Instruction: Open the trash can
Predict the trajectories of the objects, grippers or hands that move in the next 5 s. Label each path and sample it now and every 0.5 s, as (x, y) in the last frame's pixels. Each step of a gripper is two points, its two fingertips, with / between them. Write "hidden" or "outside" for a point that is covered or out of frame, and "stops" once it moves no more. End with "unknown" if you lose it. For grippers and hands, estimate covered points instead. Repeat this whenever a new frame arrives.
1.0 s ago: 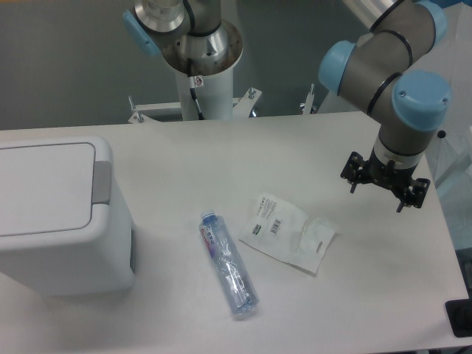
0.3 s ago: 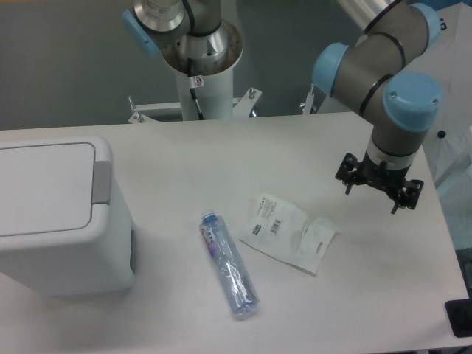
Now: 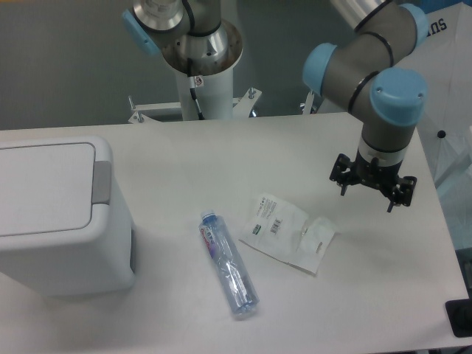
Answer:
gripper: (391, 209)/(348, 194) (378, 211)/(333, 201) (323, 210)/(276, 201) (250, 201)/(199, 186) (196, 197)/(143, 180) (174, 197)/(120, 180) (167, 203)/(114, 187) (163, 204)/(111, 188) (164, 206)/(112, 189) (164, 204)/(112, 188) (194, 204)/(138, 189)

